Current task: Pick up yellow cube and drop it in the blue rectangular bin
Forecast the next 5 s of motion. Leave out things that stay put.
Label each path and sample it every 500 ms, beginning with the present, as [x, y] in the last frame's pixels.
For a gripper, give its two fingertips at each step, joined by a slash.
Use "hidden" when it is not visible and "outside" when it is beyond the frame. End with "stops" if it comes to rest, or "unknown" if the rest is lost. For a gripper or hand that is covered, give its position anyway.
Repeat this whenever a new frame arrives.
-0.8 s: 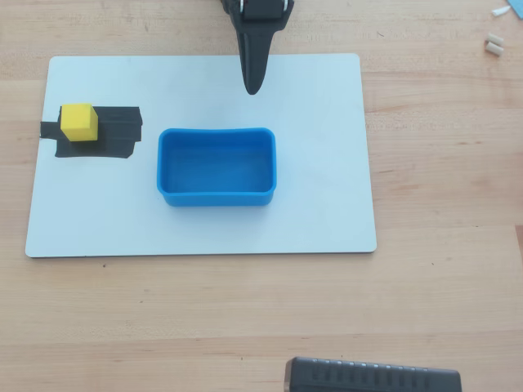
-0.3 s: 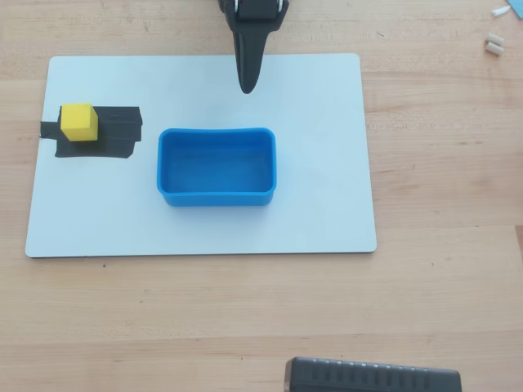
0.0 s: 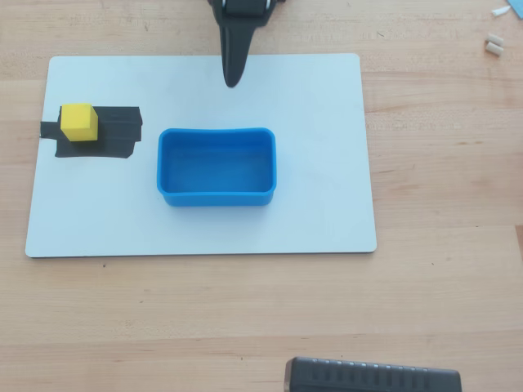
yellow cube: [79, 122] [79, 122] [79, 122] [79, 122] [79, 122] [79, 122] [80, 117] [95, 103] [153, 96] [203, 114] [223, 152]
gripper: [231, 87]/[231, 87] [209, 60]/[209, 60] [128, 76]/[128, 76] [65, 92]/[65, 92] [60, 89]/[57, 114] [64, 98]/[59, 140] [82, 104]/[79, 139] [100, 101]/[97, 125] [157, 78]/[155, 104] [207, 114]/[210, 136] [217, 127]/[222, 156]

